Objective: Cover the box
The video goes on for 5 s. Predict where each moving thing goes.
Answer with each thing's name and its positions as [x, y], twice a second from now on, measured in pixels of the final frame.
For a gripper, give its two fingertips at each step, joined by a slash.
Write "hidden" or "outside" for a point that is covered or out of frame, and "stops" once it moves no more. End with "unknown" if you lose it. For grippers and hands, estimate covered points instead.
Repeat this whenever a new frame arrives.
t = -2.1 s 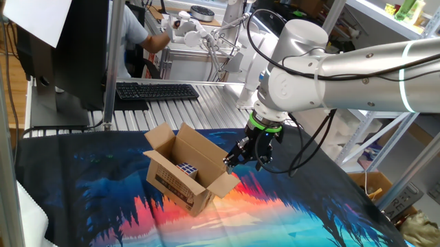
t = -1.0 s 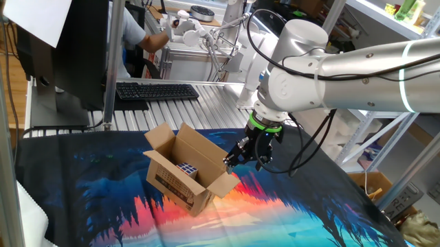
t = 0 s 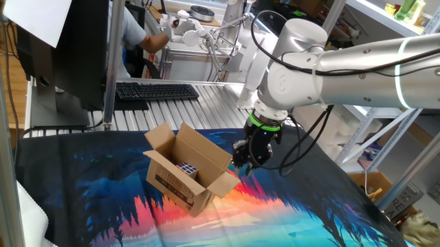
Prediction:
gripper: [233, 174]/[248, 175] [240, 175]/[240, 175] [238, 175]/[238, 175] [237, 178]/[237, 178] [234, 183]/[240, 185] [232, 185]/[242, 190] [228, 192]/[239, 199] [226, 191]/[236, 199] [222, 185]/[234, 196] [220, 181]/[234, 195] [218, 180]/[231, 194]

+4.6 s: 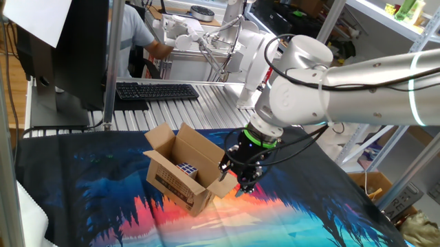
cardboard box: [187, 171] [187, 171] [187, 171] [187, 171] [187, 171] [187, 171] [187, 171] [184, 169] [179, 165] stops
Rubik's cube: [186, 173] [186, 173] [186, 173] [186, 173] [186, 173] [186, 173] [186, 173] [184, 171] [179, 167] stops
gripper: [220, 182]/[234, 195] [217, 179]/[231, 192] [211, 170]/[224, 183] [208, 168]/[222, 180] [212, 173]/[231, 189] [212, 175]/[232, 191] [216, 180]/[235, 197] [214, 175]/[228, 191] [207, 171]/[218, 186] [206, 169]/[217, 184] [205, 169]/[218, 188]

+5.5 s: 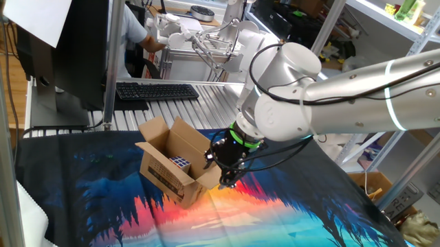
gripper: [204, 168]/[219, 188] [206, 173]/[215, 185] [206, 173]/[215, 184] [208, 172]/[213, 177] [207, 169]/[211, 173] [205, 165]/[213, 175] [205, 164]/[212, 173] [202, 163]/[209, 172] [202, 161]/[209, 170] stops

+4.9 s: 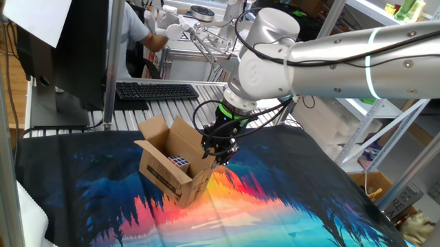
gripper: [203, 159]/[211, 168] [204, 160]/[211, 168] [203, 158]/[212, 169] [201, 157]/[213, 170] [201, 157]/[214, 169] [201, 158]/[215, 170] [200, 157]/[214, 169] [201, 156]/[213, 170] [196, 151]/[208, 164] [189, 154]/[199, 168] [186, 150]/[196, 163]

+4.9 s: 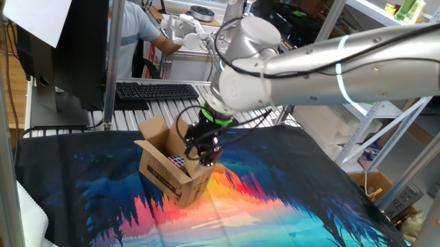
gripper: [186, 152]/[196, 166] [183, 151]/[193, 164] [181, 154]/[191, 168] [181, 156]/[191, 170] [180, 150]/[190, 163] [177, 144]/[186, 157] [173, 137]/[182, 150] [170, 134]/[180, 146] stops

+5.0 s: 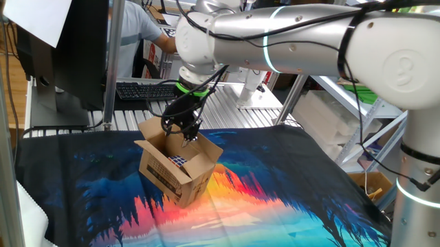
gripper: [168, 134]/[181, 144] [164, 128]/[172, 136] [151, 117]/[161, 128] [150, 116]/[159, 127] [147, 116]/[156, 127] [146, 117]/[155, 128] [150, 118]/[160, 128] [156, 123]/[160, 128] [160, 128]/[163, 132] [165, 132]/[173, 139] [167, 129]/[175, 136]

